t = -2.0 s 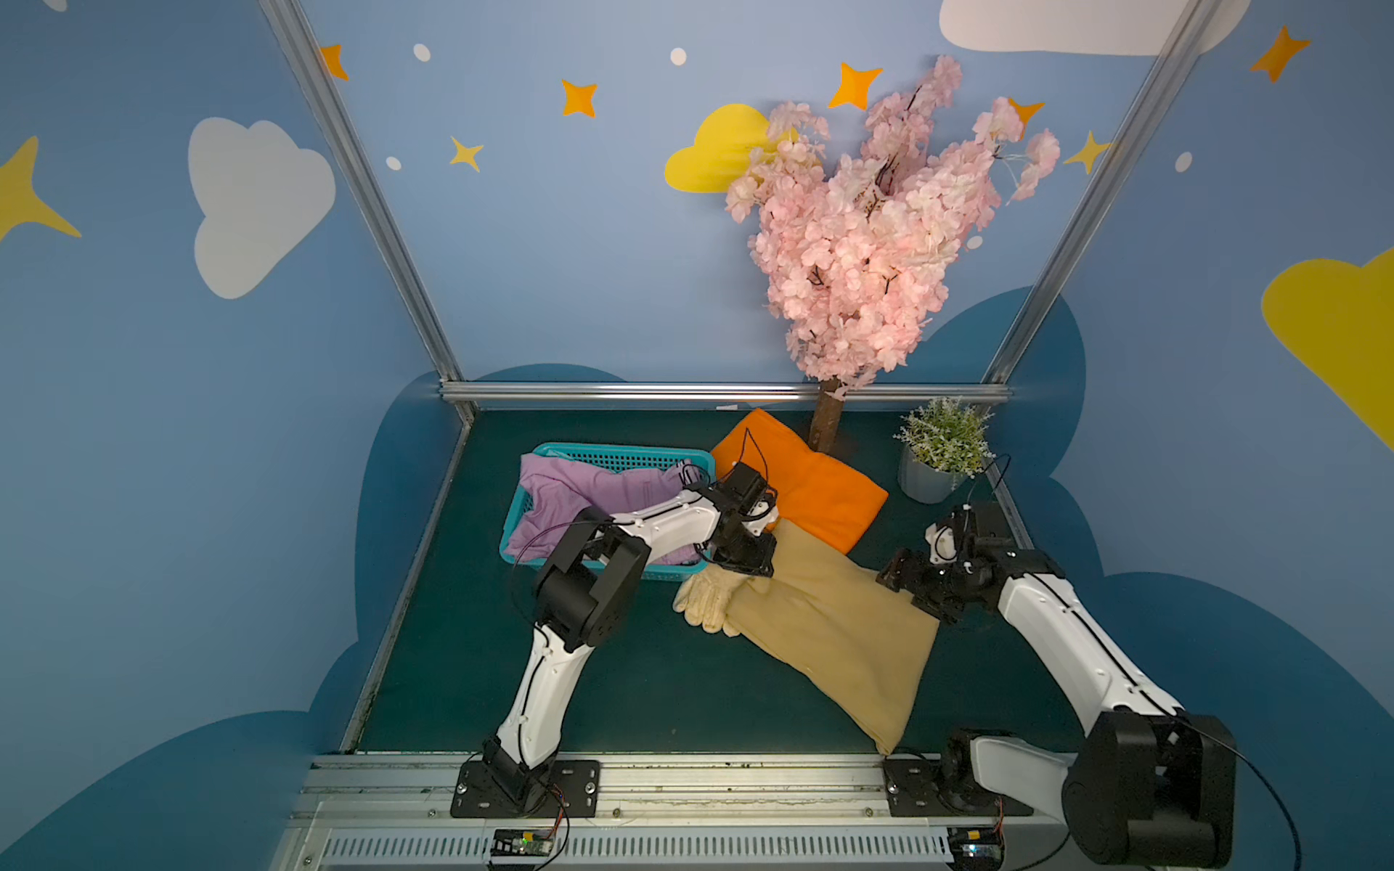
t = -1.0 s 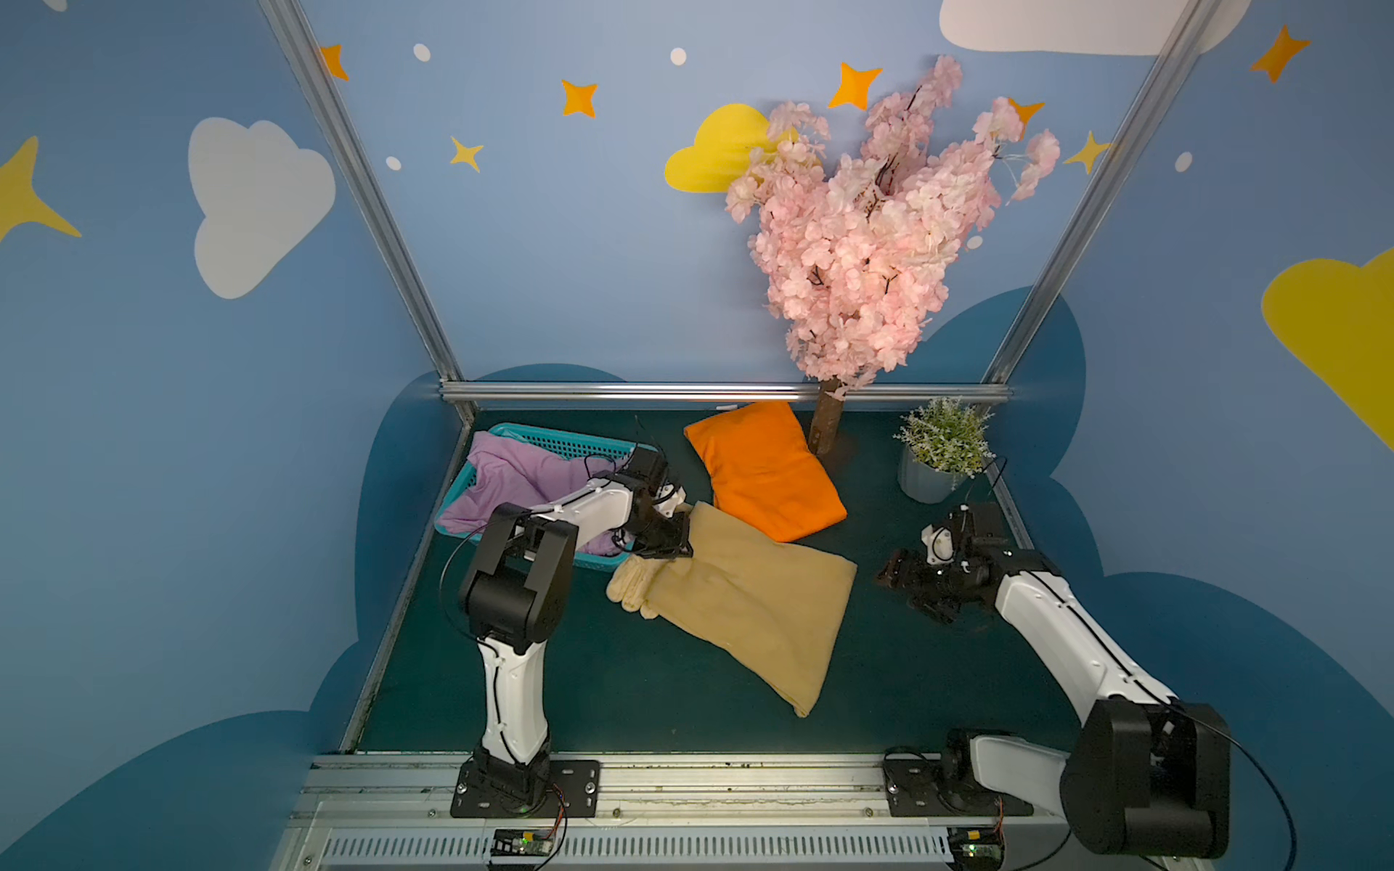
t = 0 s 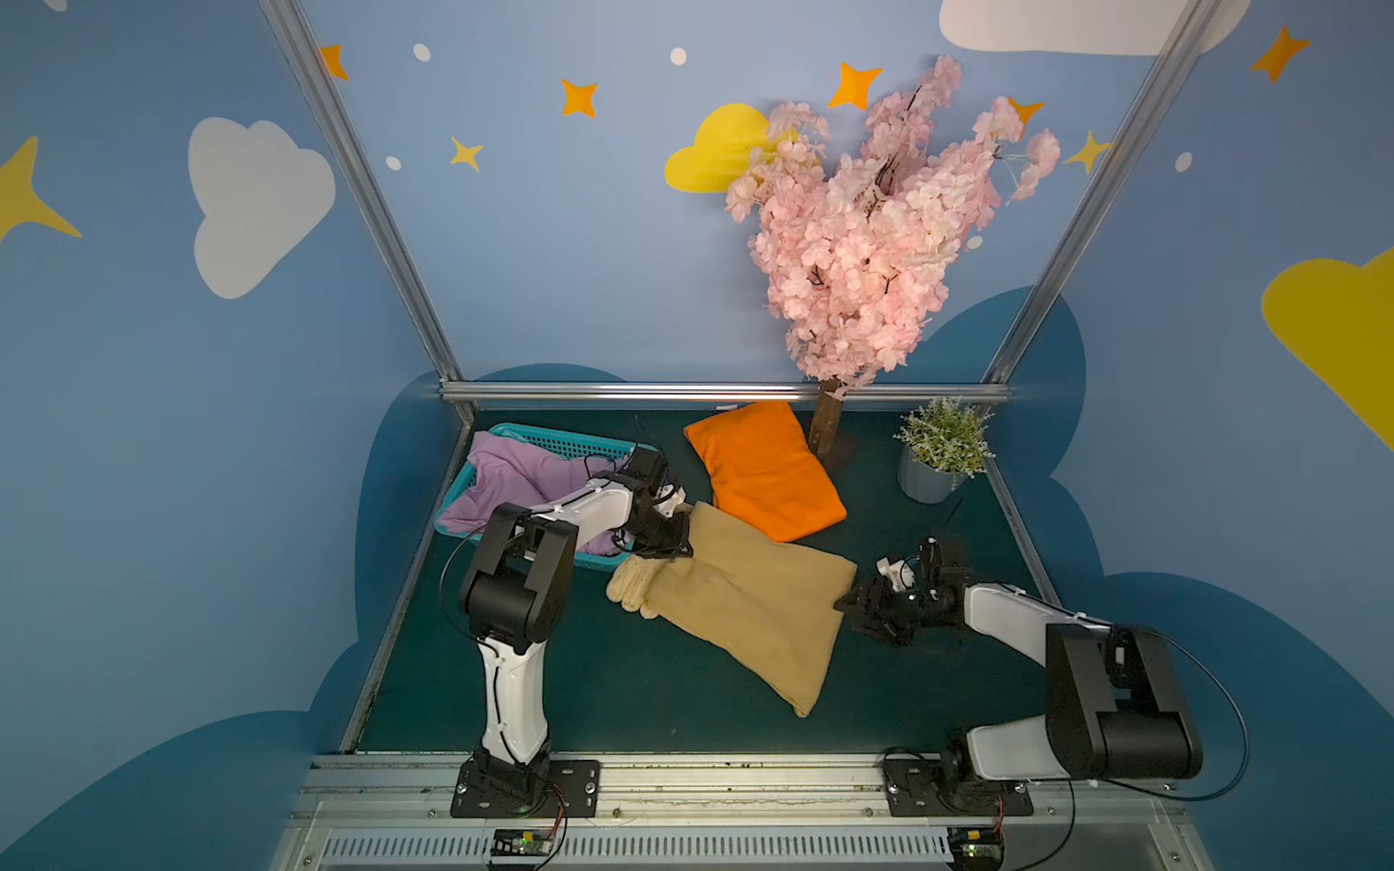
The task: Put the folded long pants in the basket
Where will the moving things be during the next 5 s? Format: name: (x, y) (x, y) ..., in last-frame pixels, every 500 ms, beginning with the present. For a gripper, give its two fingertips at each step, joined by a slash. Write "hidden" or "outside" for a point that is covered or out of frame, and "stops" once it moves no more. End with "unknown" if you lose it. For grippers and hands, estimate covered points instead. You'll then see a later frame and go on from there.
folded khaki pants: (756, 599) (756, 599) (756, 599) (791, 592) (795, 608) (795, 610) (795, 610) (795, 610) (807, 597) (864, 553) (892, 559)
robot's left gripper: (685, 552)/(688, 552) (685, 552)/(688, 552) (685, 552)/(688, 552) (679, 551)/(706, 550) (773, 599)/(808, 617) (847, 645)/(889, 673) (847, 654)/(883, 681) (855, 663)/(862, 668) (853, 653)/(856, 654) (889, 537)/(892, 538) (840, 554)/(843, 554)
robot's right gripper: (835, 607)/(852, 625) (824, 610)/(835, 623) (823, 614)/(825, 616) (861, 584)/(863, 585) (866, 603)/(867, 605) (875, 621)/(880, 629) (889, 618)/(896, 637) (898, 616)/(905, 635) (905, 596)/(910, 615) (927, 567)/(932, 589) (927, 575)/(931, 598)

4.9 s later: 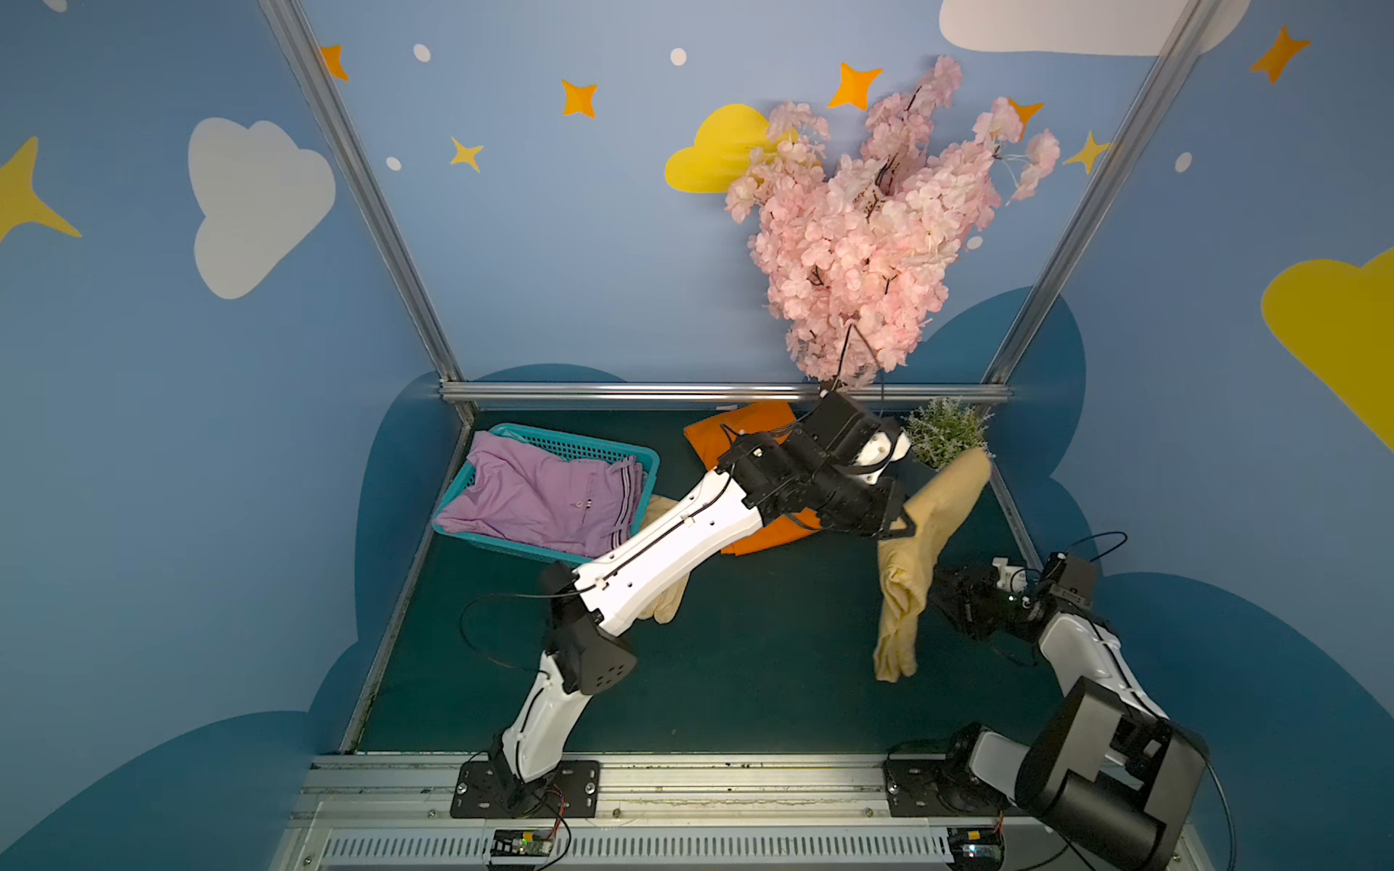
folded khaki pants: (919, 553) (783, 582) (747, 592) (747, 592) (778, 596) (786, 598) (786, 599) (786, 599) (786, 582) (697, 510) (583, 487)
robot's left gripper: (902, 528)/(906, 529) (690, 583)/(692, 582) (678, 584)/(680, 583) (676, 585)/(678, 584) (666, 590)/(688, 582) (693, 571)/(718, 567) (700, 577)/(720, 574) (715, 574)/(718, 574) (717, 545)/(717, 544) (605, 476)/(605, 476) (495, 466)/(495, 466)
robot's right gripper: (929, 571)/(933, 594) (915, 579)/(921, 602) (836, 616)/(848, 635) (811, 607)/(819, 619) (856, 595)/(859, 598) (868, 609)/(871, 612) (867, 610)/(869, 613) (866, 611)/(869, 614) (872, 598)/(874, 601) (798, 520)/(800, 523) (669, 480)/(672, 482)

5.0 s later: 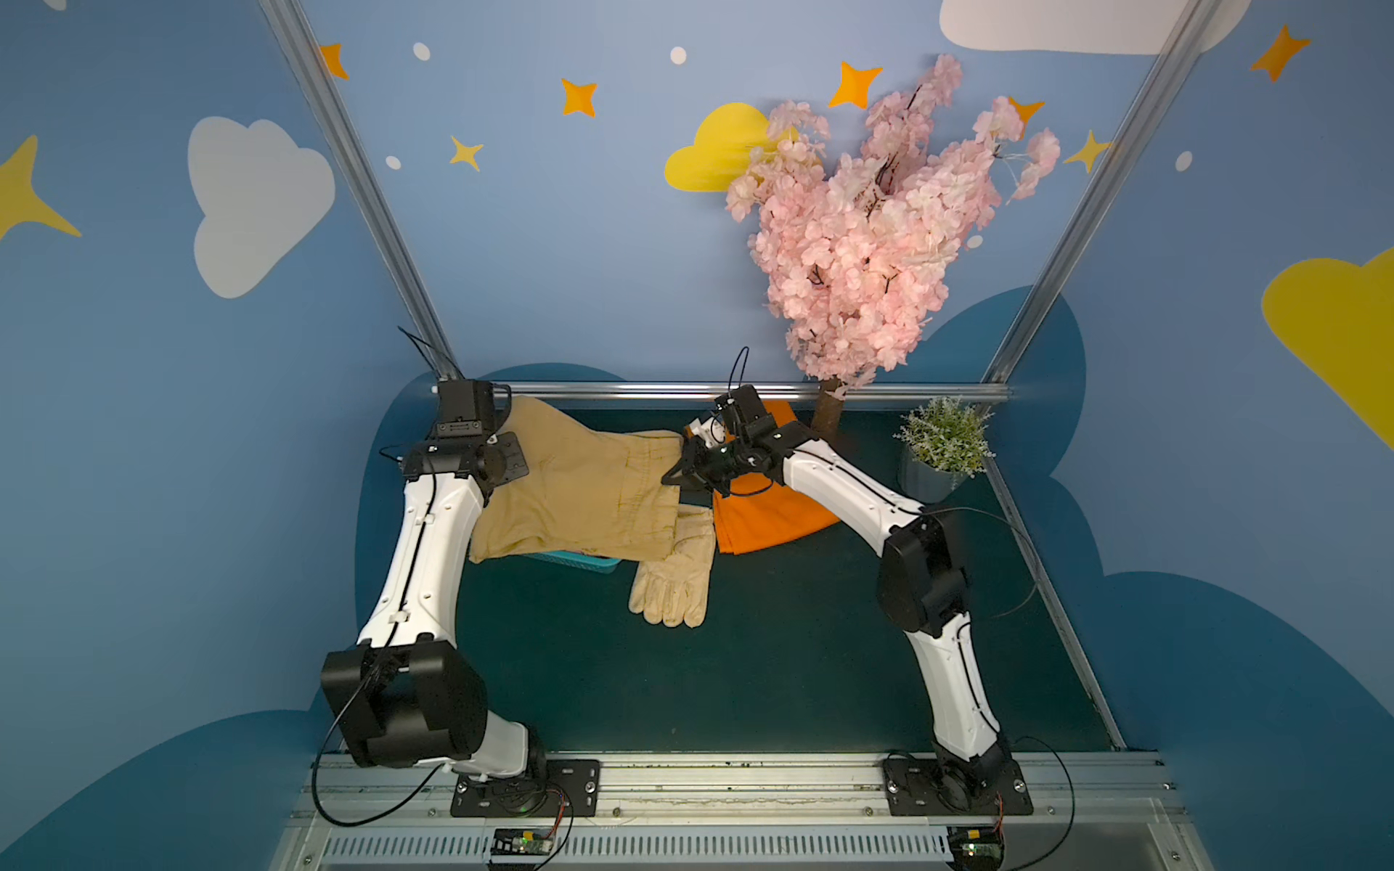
folded khaki pants: (575, 486) (556, 491) (555, 501) (618, 520) (654, 527) (650, 521) (649, 520) (649, 520) (636, 520) (554, 522) (543, 523)
folded orange pants: (764, 475) (764, 475) (764, 475) (780, 483) stops
folded purple pants: hidden hidden (555, 499) (619, 516) (650, 523) (651, 523) (651, 523) (651, 523) (636, 523) (562, 528) (555, 529)
teal plastic basket: (547, 499) (547, 499) (560, 503) (623, 519) (655, 525) (656, 525) (656, 525) (656, 525) (640, 525) (568, 530) (562, 533)
cream work glove: (673, 566) (673, 566) (678, 569) (736, 588) (768, 600) stops
robot's left gripper: (490, 465)/(491, 465) (456, 446)/(457, 446) (476, 467)/(477, 467) (537, 498)/(538, 497) (580, 515)/(580, 515) (569, 508)/(570, 507) (565, 512)/(576, 507) (543, 493)/(577, 479) (587, 556)/(614, 541) (589, 550)/(615, 536) (616, 546)/(642, 535)
robot's right gripper: (663, 479)/(666, 481) (606, 497)/(609, 500) (634, 513)/(637, 515) (709, 525)/(712, 527) (743, 519)/(746, 521) (731, 509)/(734, 511) (726, 509)/(738, 515) (766, 493)/(786, 501) (715, 525)/(735, 534) (632, 538)/(652, 541) (773, 512)/(794, 520)

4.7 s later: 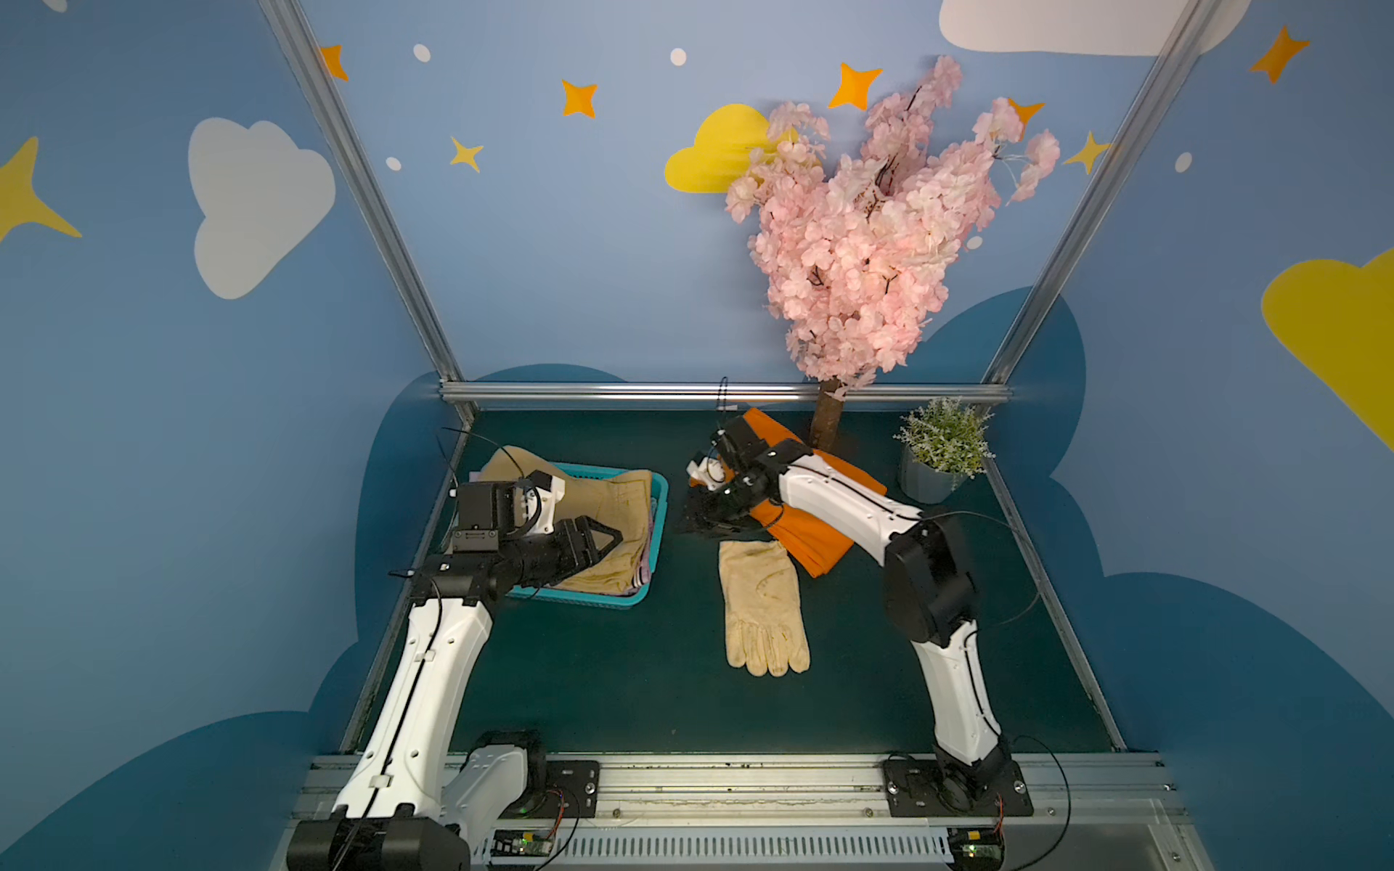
folded orange pants: (791, 488) (791, 488) (791, 488) (787, 487) (792, 496) (861, 534) (965, 572) (913, 570) (855, 566) (797, 560) (797, 560)
robot's left gripper: (594, 550)/(620, 536) (625, 550)/(651, 540) (632, 554)/(659, 545) (632, 557)/(661, 548) (628, 555)/(658, 548) (625, 560)/(655, 554) (629, 572)/(658, 566) (630, 589)/(658, 584) (628, 588)/(657, 583) (639, 547)/(667, 541) (756, 497)/(784, 497)
robot's right gripper: (677, 527)/(697, 531) (807, 527)/(826, 538) (841, 527)/(855, 544) (834, 525)/(842, 538) (828, 530)/(829, 532) (911, 528)/(913, 530) (984, 540)/(987, 542) (954, 550)/(957, 552) (798, 503)/(800, 504) (724, 505)/(744, 506) (857, 559)/(887, 571)

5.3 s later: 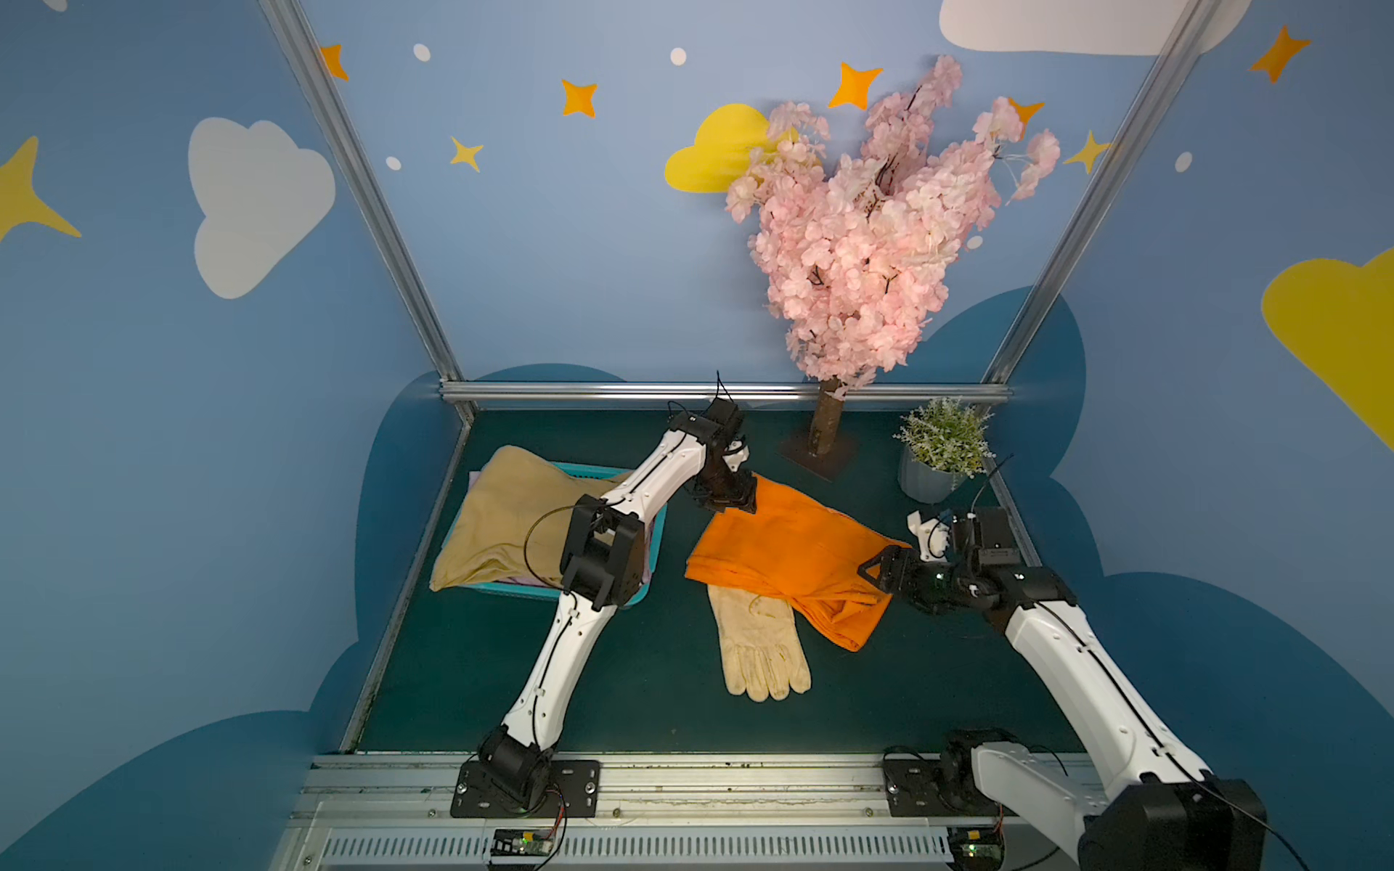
folded orange pants: (797, 560) (797, 560) (797, 560) (797, 560) (796, 558) (795, 557) (799, 542) (746, 505) (643, 484) (563, 487) (556, 504)
robot's left gripper: (724, 506)/(753, 508) (721, 502)/(746, 503) (718, 511)/(741, 513) (719, 516)/(729, 517) (721, 514)/(722, 515) (721, 514)/(722, 514) (727, 496)/(728, 496) (706, 429)/(707, 429) (530, 445)/(531, 445) (461, 462)/(462, 462) (447, 467)/(448, 466)
robot's right gripper: (859, 569)/(887, 583) (859, 570)/(885, 584) (865, 570)/(891, 585) (866, 574)/(892, 590) (878, 582)/(905, 609) (872, 575)/(880, 590) (877, 557)/(878, 559) (877, 531)/(878, 533) (728, 488)/(729, 489) (647, 483)/(648, 484) (632, 513)/(634, 514)

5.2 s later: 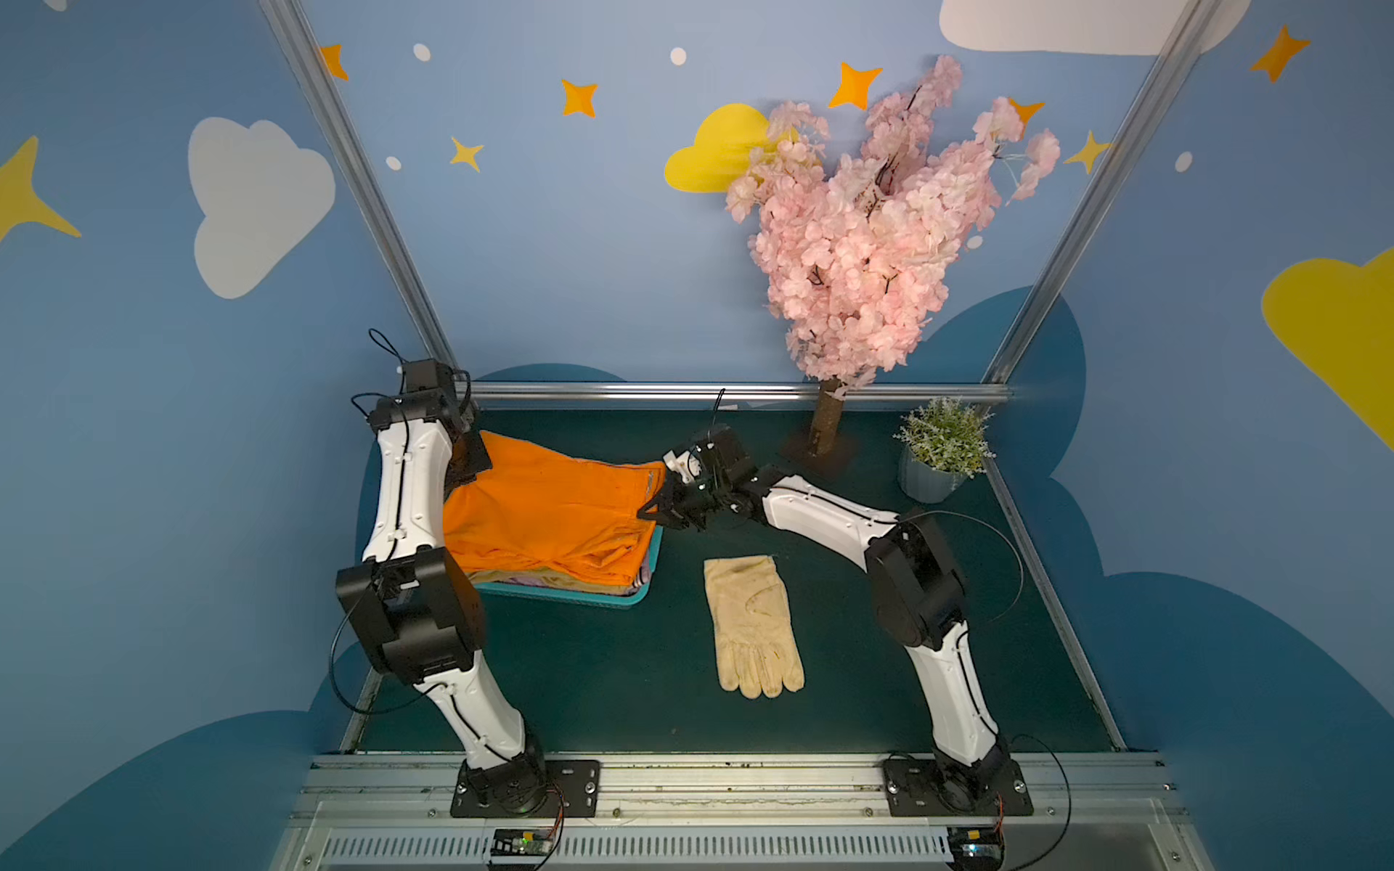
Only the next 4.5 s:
folded khaki pants: (540, 523) (540, 523) (540, 523) (540, 523) (540, 523) (540, 523) (540, 523) (540, 523) (620, 521) (712, 518)
folded orange pants: (553, 512) (553, 517) (553, 518) (553, 518) (553, 518) (553, 518) (553, 518) (553, 518) (628, 512) (714, 505)
teal plastic basket: (562, 533) (562, 533) (562, 533) (562, 533) (562, 533) (562, 533) (561, 533) (560, 533) (636, 528) (723, 523)
cream work glove: (754, 627) (754, 627) (754, 627) (754, 627) (754, 627) (754, 627) (754, 627) (754, 627) (770, 632) (788, 638)
robot's left gripper: (458, 480)/(459, 480) (464, 494)/(466, 493) (442, 506)/(483, 485) (462, 515)/(503, 484) (490, 534)/(527, 503) (491, 533)/(528, 501) (497, 531)/(532, 502) (521, 535)/(554, 509) (578, 525)/(608, 506) (638, 529)/(663, 517)
robot's right gripper: (639, 513)/(641, 514) (641, 520)/(642, 521) (649, 515)/(666, 523) (669, 532)/(680, 538) (658, 553)/(672, 560) (651, 533)/(664, 539) (646, 540)/(655, 545) (649, 538)/(651, 540) (729, 528)/(731, 529) (814, 509)/(822, 518)

